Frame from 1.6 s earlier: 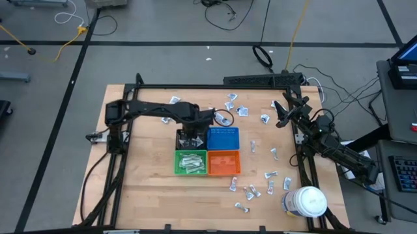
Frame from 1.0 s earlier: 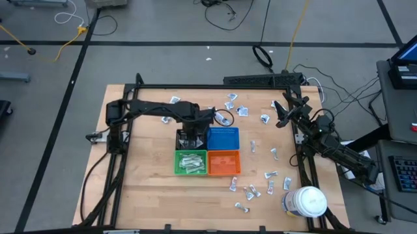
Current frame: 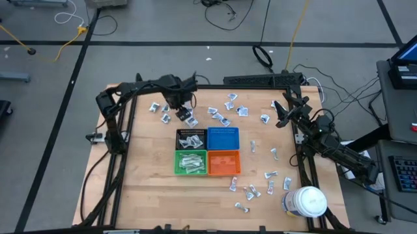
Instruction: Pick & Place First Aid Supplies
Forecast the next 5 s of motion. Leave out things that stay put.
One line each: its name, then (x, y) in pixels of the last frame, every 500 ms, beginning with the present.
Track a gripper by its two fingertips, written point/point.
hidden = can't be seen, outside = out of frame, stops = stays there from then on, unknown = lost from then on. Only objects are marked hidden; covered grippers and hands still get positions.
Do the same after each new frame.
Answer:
small white packet 2: (166, 119) (166, 119) (166, 119) (166, 119) hidden hidden hidden hidden hidden (185, 138) (186, 138)
robot's left gripper: (175, 108)/(180, 116) (165, 110)/(172, 116) (163, 113)/(170, 120) (166, 117)/(172, 124) (168, 120)/(169, 121) (167, 118)/(167, 118) (182, 123)/(182, 123) (190, 133)/(190, 133) (187, 138)/(187, 140) (187, 134)/(188, 145) (182, 121)/(191, 129)

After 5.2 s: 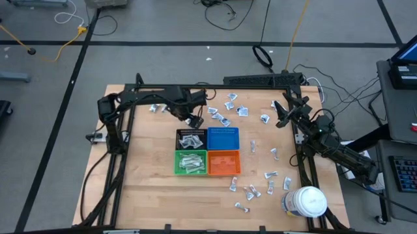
small white packet 3: (154, 107) (154, 107) (154, 107) (154, 107) (154, 107) (155, 107) (153, 103) (148, 100) hidden hidden (189, 141)
robot's left gripper: (181, 117)/(192, 124) (164, 105)/(174, 111) (153, 100)/(163, 105) (151, 105)/(161, 110) (150, 104)/(157, 108) (157, 109)/(158, 109) (156, 103)/(156, 103) (151, 101)/(151, 101) (176, 118)/(176, 118) (180, 133)/(180, 133) (189, 139)/(189, 140)

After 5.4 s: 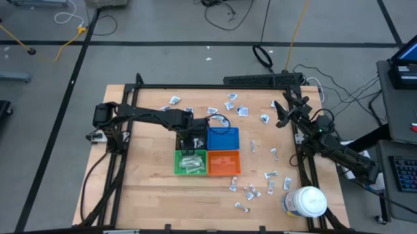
robot's left gripper: (190, 136)/(191, 144) (189, 121)/(192, 130) (178, 109)/(181, 118) (166, 100)/(169, 108) (162, 97)/(167, 104) (165, 105)/(169, 111) (165, 106)/(168, 111) (165, 108)/(165, 108) (160, 102)/(160, 102) (174, 118)/(174, 118) (181, 135)/(181, 135)

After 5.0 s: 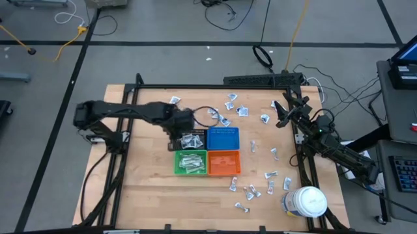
robot's left gripper: (181, 135)/(181, 135) (193, 136)/(193, 137) (194, 133)/(194, 140) (192, 121)/(194, 132) (185, 103)/(189, 112) (173, 83)/(179, 90) (174, 89)/(180, 96) (172, 97)/(178, 104) (173, 99)/(176, 103) (174, 103)/(174, 103) (169, 97)/(169, 97)

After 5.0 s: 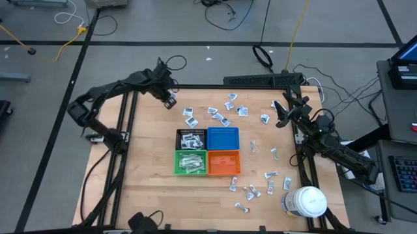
small white packet 5: (171, 95) (179, 114) (185, 132) (191, 138) hidden hidden (190, 135) stops
robot's left gripper: (169, 97)/(169, 97) (173, 109)/(173, 109) (181, 135)/(181, 135) (188, 139)/(188, 139) (190, 138)/(191, 141) (191, 126)/(193, 134) (185, 108)/(188, 114) (182, 99)/(185, 105) (183, 108)/(187, 114) (185, 110)/(186, 112) (185, 108)/(185, 108)

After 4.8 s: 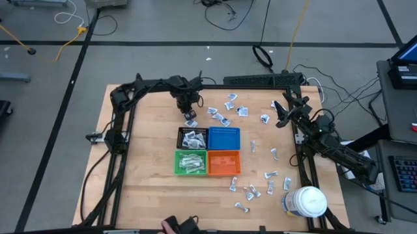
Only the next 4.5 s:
robot's left gripper: (186, 112)/(186, 112) (182, 101)/(182, 101) (186, 109)/(186, 109) (192, 126)/(192, 126) (194, 135)/(194, 135) (194, 132)/(195, 138) (193, 119)/(195, 128) (188, 108)/(190, 117) (190, 114)/(191, 123) (190, 117)/(191, 122)

